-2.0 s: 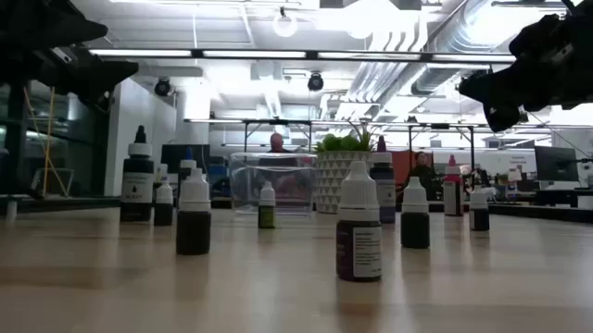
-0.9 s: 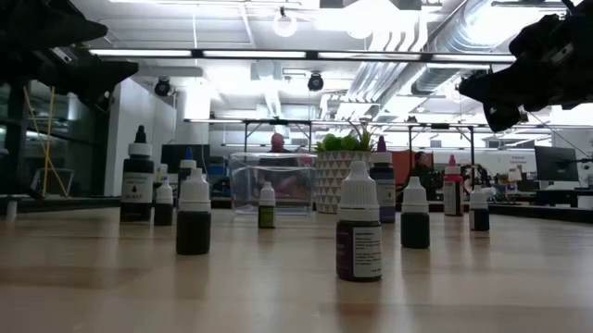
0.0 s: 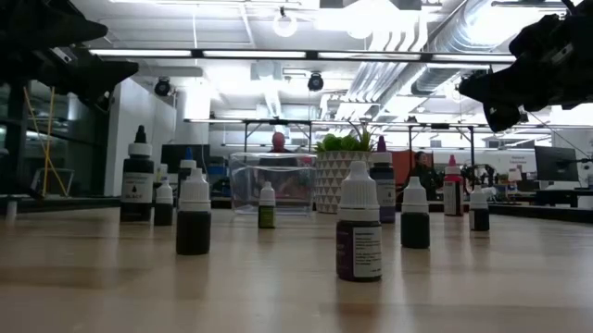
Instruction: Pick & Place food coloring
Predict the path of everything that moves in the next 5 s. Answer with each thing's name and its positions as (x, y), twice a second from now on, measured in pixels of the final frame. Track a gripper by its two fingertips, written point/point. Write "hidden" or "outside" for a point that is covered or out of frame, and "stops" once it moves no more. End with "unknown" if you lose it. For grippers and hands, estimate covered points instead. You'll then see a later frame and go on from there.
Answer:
robot's right gripper: (458, 93)/(458, 93) (458, 93)/(458, 93) (458, 93)/(458, 93) (458, 93)/(458, 93) (457, 94)/(457, 94) (458, 79)/(458, 79) (440, 27)/(440, 27) outside outside outside outside

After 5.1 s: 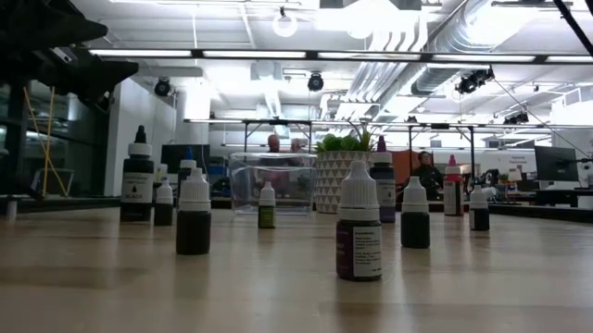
robot's right gripper: outside outside outside outside outside outside outside outside outside (65, 21)/(79, 32) (200, 28)/(207, 34)

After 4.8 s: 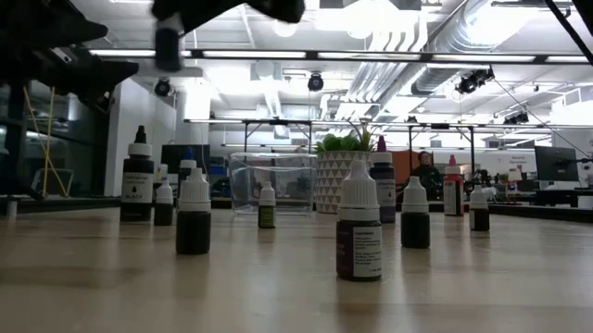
small dark bottle with white cap: (168, 38) (223, 64) (269, 101) (266, 123) (265, 142) (258, 155) (250, 179) (247, 193) (243, 195) (239, 192) (237, 191)
robot's right gripper: (166, 24)/(174, 32) (238, 49)/(243, 52) (266, 97)/(269, 98) (261, 138)/(263, 139) (261, 130)/(263, 131) (252, 152)/(254, 153) (248, 175)/(250, 175) (244, 189)/(247, 190) (239, 191)/(242, 193) (234, 184)/(237, 185) (232, 184)/(236, 186)

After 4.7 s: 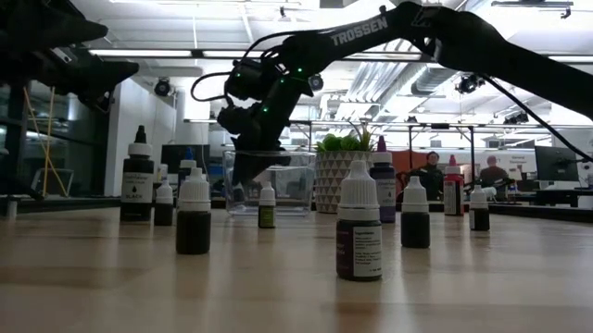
small dark bottle with white cap: (238, 191) (237, 191) (236, 191) (248, 202) (255, 208) stops
robot's right gripper: (234, 184)/(237, 186) (232, 184)/(235, 186) (231, 183)/(235, 185) (229, 181)/(237, 187) (238, 148)/(246, 152) (240, 68)/(241, 79) (216, 112)/(218, 118) (197, 164)/(202, 166) (179, 167)/(187, 170) (157, 175)/(170, 179) (155, 189)/(168, 192)

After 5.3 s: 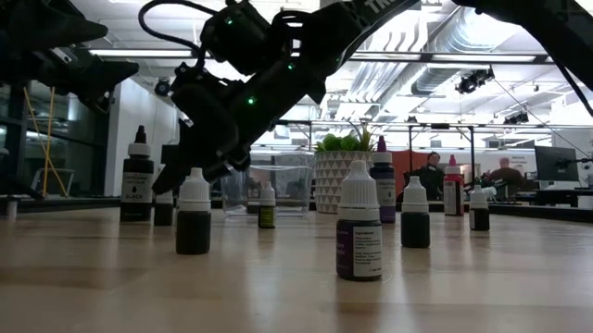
small dark bottle with white cap: (164, 203) (162, 203) (191, 168) (219, 132) (248, 120) (258, 158) (252, 178) (248, 182) (244, 186) (241, 191) (239, 200)
robot's right gripper: (156, 189)/(166, 192) (159, 190)/(164, 191) (164, 190)/(167, 190) (205, 124)/(208, 125) (248, 112)/(250, 112) (255, 151)/(258, 151) (250, 168)/(251, 168) (243, 174)/(245, 175) (238, 179)/(241, 180) stops

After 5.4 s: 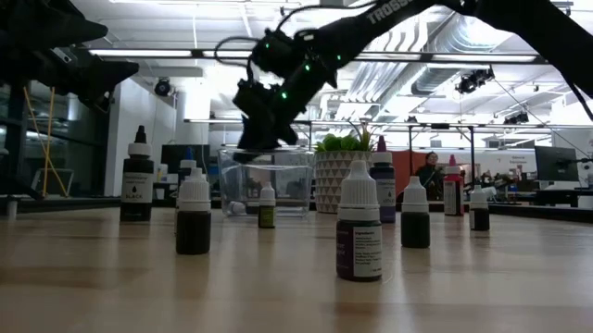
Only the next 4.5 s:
robot's right gripper: (235, 159)/(240, 161) (249, 108)/(253, 111) (263, 64)/(259, 71) (216, 75)/(218, 88) (197, 158)/(206, 163) (183, 182)/(199, 188) (176, 183)/(192, 189) (167, 202)/(186, 206) (178, 199)/(194, 203) (178, 189)/(188, 193)

